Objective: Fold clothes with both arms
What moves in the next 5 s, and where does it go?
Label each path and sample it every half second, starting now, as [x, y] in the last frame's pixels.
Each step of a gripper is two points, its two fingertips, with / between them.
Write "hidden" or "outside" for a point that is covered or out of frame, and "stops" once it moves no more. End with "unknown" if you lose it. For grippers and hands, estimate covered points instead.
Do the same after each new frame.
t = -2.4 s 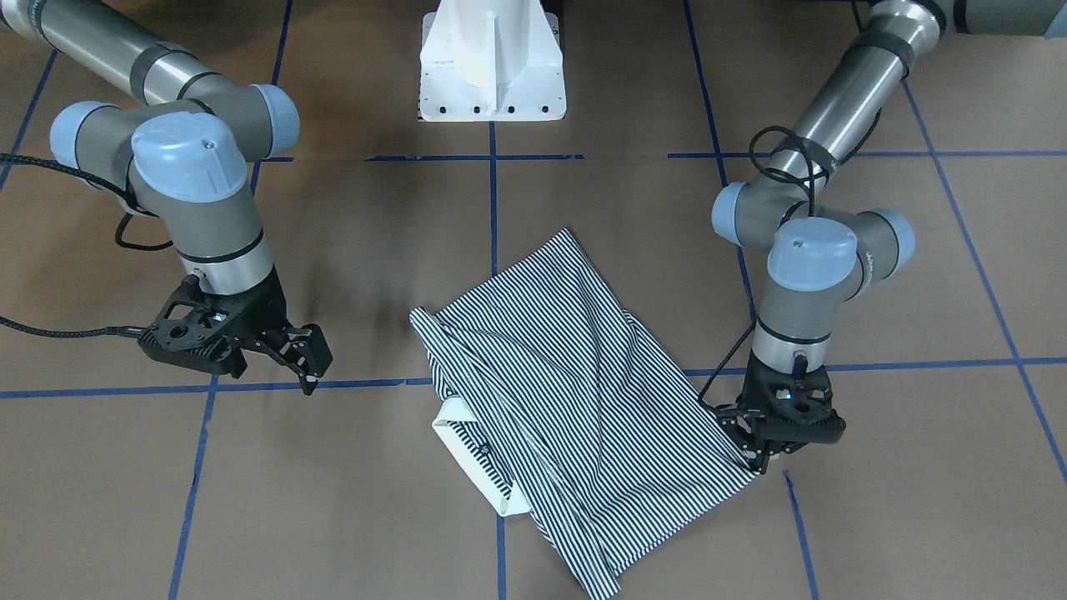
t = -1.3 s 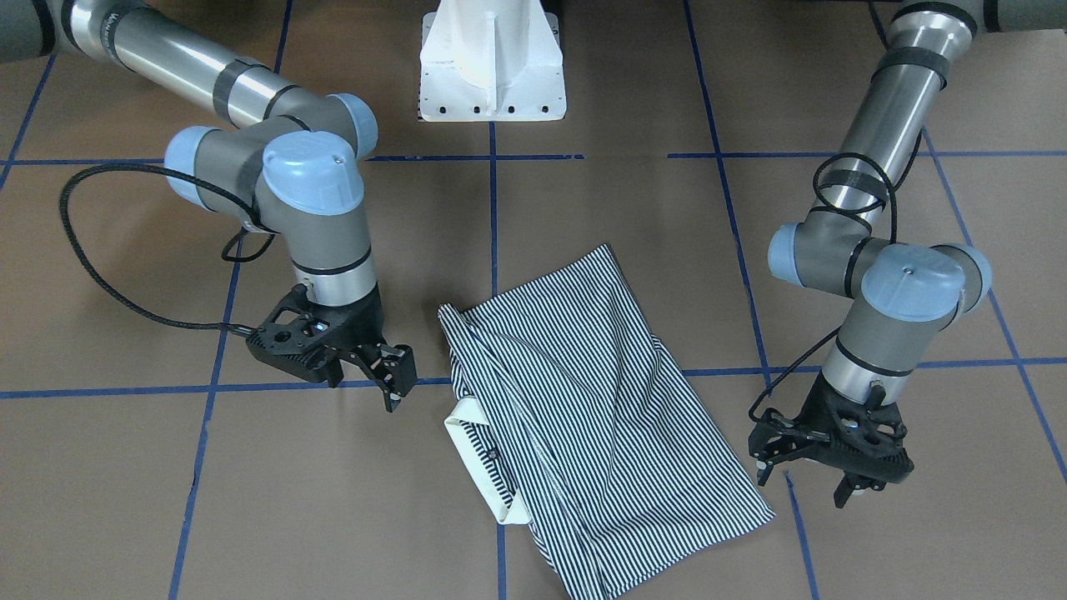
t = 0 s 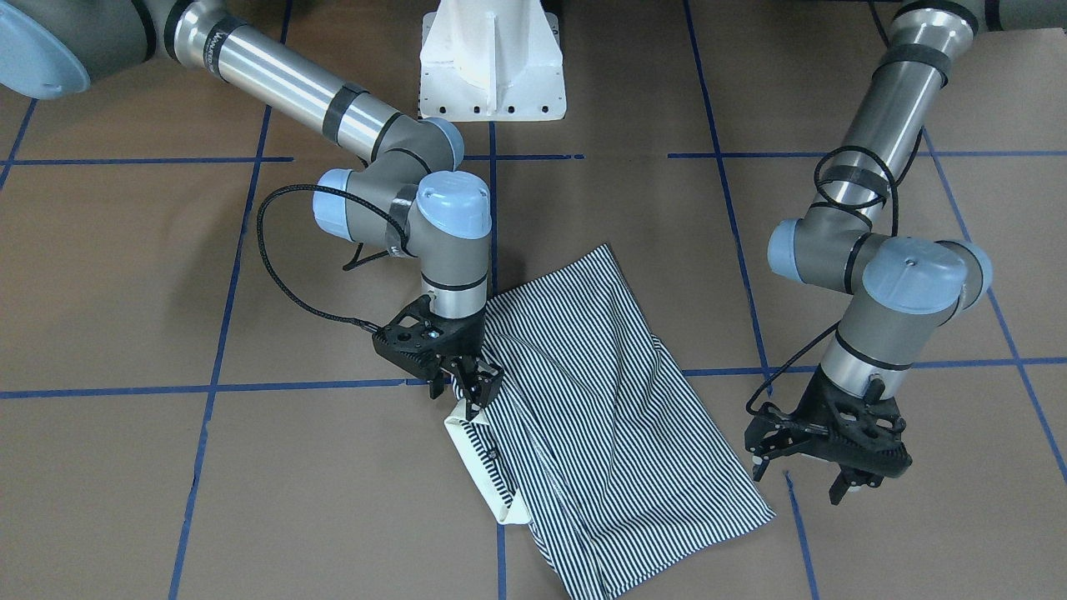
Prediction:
striped shirt with white collar: [595, 428] [595, 428] [579, 421] [559, 413] [539, 404] [518, 393] [497, 382] stops
robot's left gripper: [829, 500]/[758, 478] [830, 499]/[759, 477] [830, 495]/[759, 472] [830, 489]/[758, 466] [823, 486]/[752, 462] [816, 483]/[745, 459] [813, 482]/[743, 458] [808, 480]/[739, 455] stops
robot's right gripper: [472, 417]/[438, 397] [468, 417]/[442, 399] [465, 410]/[464, 409] [462, 399]/[461, 399] [412, 342]/[411, 341] [376, 316]/[376, 316] [380, 310]/[361, 301] [399, 283]/[345, 274] [407, 277]/[350, 272] [414, 276]/[351, 277] [419, 260]/[354, 269]

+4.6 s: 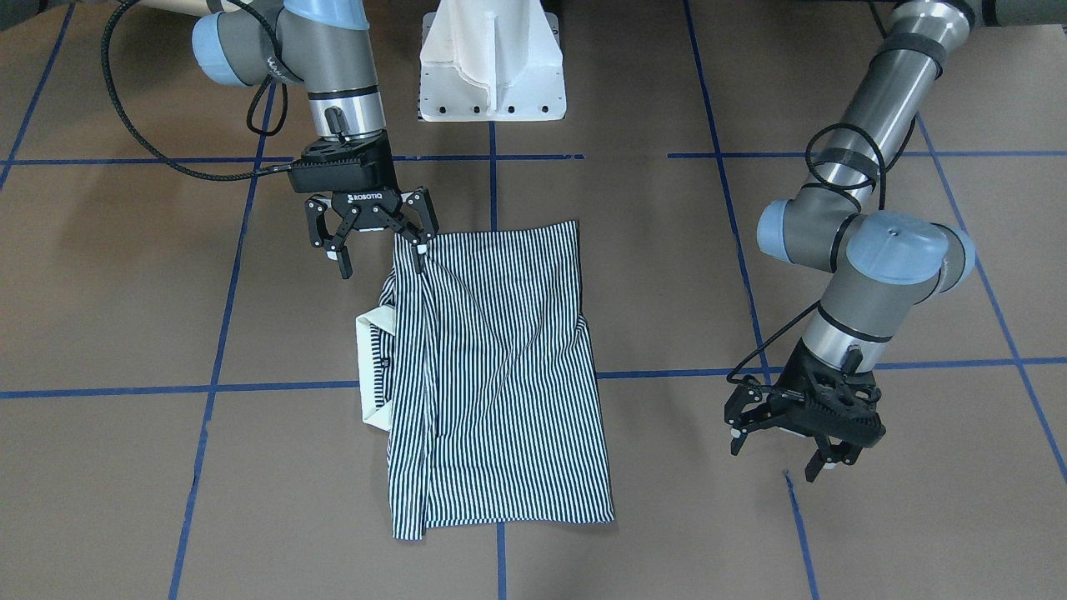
robot's left gripper: [804, 477]/[735, 452] [800, 474]/[732, 448] [794, 470]/[726, 445] [790, 469]/[723, 443] [789, 468]/[722, 442] stops
robot's right gripper: [418, 273]/[352, 278] [417, 255]/[353, 265] [423, 233]/[377, 243] [424, 229]/[392, 237] [412, 236]/[394, 240] [394, 248]/[393, 248] [370, 240]/[369, 240] [396, 220]/[365, 221] [403, 221]/[342, 224] [421, 294]/[360, 295] [428, 321]/[368, 320]

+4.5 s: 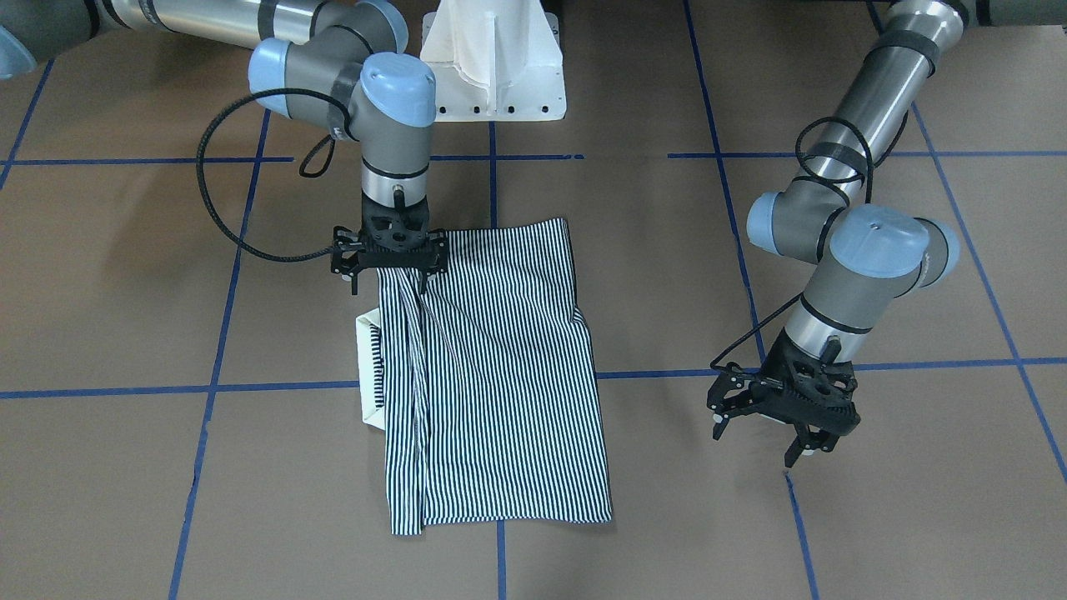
robot's left gripper: [783, 463]/[717, 437] [783, 462]/[717, 436] [782, 462]/[716, 436] [781, 462]/[715, 435] [779, 461]/[713, 435] [778, 461]/[712, 434] [775, 460]/[709, 432] [773, 459]/[706, 431] [774, 458]/[707, 430] [770, 456]/[703, 426] [763, 450]/[696, 420]
robot's right gripper: [419, 289]/[357, 290] [429, 320]/[369, 319] [418, 322]/[359, 323] [387, 331]/[326, 333] [315, 334]/[248, 339] [315, 346]/[245, 354] [397, 389]/[331, 393] [426, 415]/[361, 418] [409, 425]/[343, 429] [334, 445]/[263, 456] [300, 443]/[226, 457]

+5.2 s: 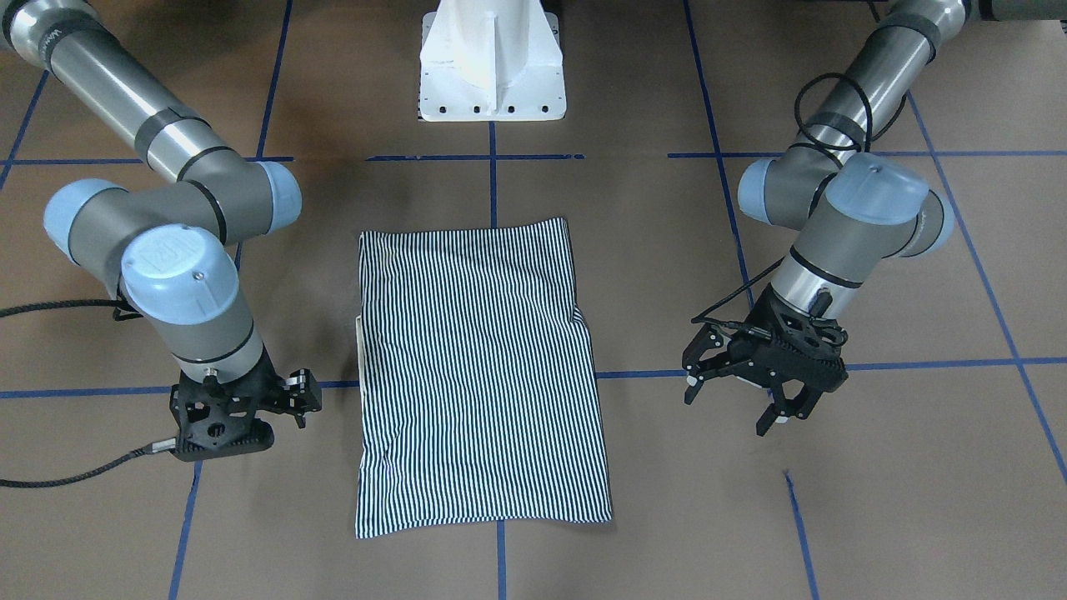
robot's left gripper: [754, 432]/[688, 402] [671, 317]/[616, 294] [610, 249]/[566, 240] [579, 234]/[555, 234] [571, 232]/[547, 233] [568, 230]/[544, 231] [568, 230]/[544, 231] [567, 228]/[543, 229] [561, 228]/[545, 228] [551, 226]/[550, 226] [549, 224]/[547, 224]
robot's right gripper: [301, 423]/[228, 434] [307, 350]/[250, 349] [301, 307]/[264, 298] [308, 304]/[272, 294] [307, 305]/[271, 295] [307, 305]/[270, 295] [307, 305]/[270, 295] [307, 305]/[270, 295] [307, 305]/[270, 295] [323, 303]/[284, 292] [381, 284]/[344, 266]

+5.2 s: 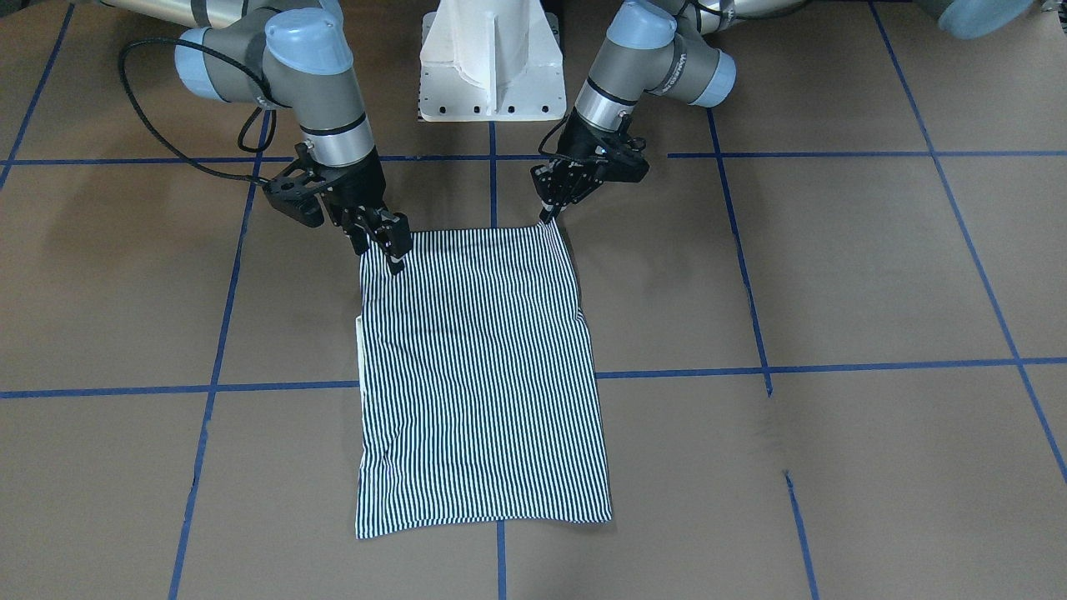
striped shirt with white collar: [478, 380] [478, 380] [478, 380] [478, 380] [479, 375] [481, 342] [482, 308] [483, 292] [483, 296] stops
robot's left gripper: [545, 223]/[545, 223] [541, 221]/[540, 221] [540, 221]/[539, 221] [540, 220]/[539, 220] [540, 220]/[539, 220] [539, 220]/[538, 219] [533, 173]/[532, 172] [551, 93]/[550, 93] [568, 177]/[566, 177] [577, 277]/[575, 277] [580, 315]/[577, 316]
robot's right gripper: [397, 272]/[364, 254] [403, 258]/[374, 239] [414, 266]/[385, 247] [416, 274]/[387, 254] [418, 270]/[402, 260] [414, 265]/[413, 264] [420, 232]/[419, 232] [412, 142]/[410, 142] [422, 200]/[421, 199] [435, 295]/[433, 294] [436, 334]/[433, 332]

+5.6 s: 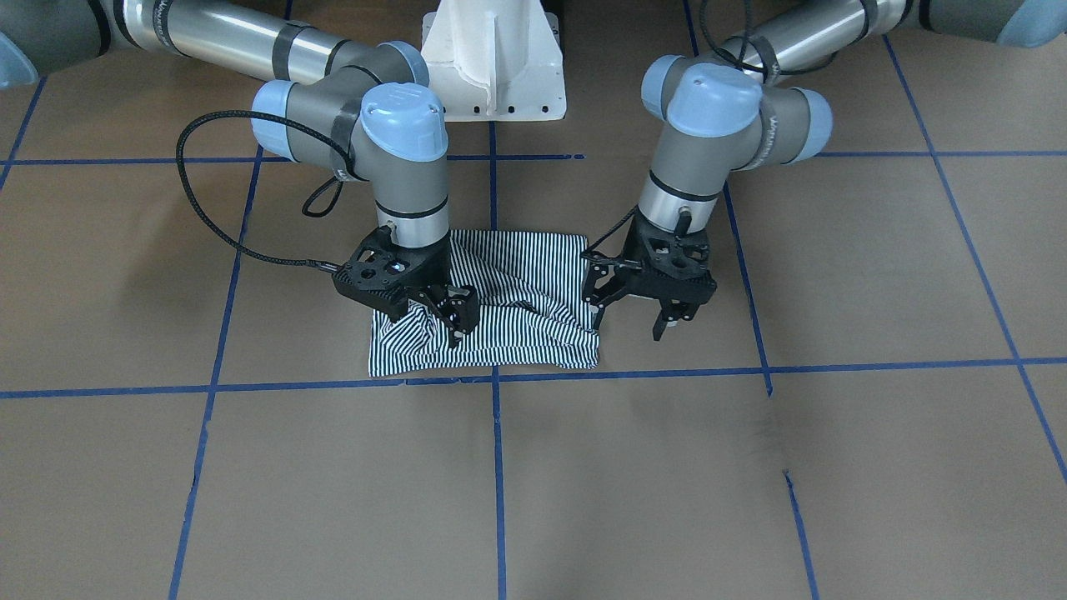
robot's left gripper: [650, 337]/[596, 327] [694, 348]/[630, 329] [700, 350]/[635, 331] [705, 350]/[640, 333] [707, 349]/[642, 333] [709, 345]/[644, 330] stops
robot's right gripper: [453, 343]/[401, 321] [497, 300]/[439, 287] [524, 282]/[467, 277] [518, 308]/[461, 303] [501, 372]/[440, 363] [498, 417]/[433, 405] [510, 364]/[447, 352] [490, 348]/[446, 337] [467, 352]/[436, 344] [470, 346]/[439, 338] [475, 330]/[450, 324]

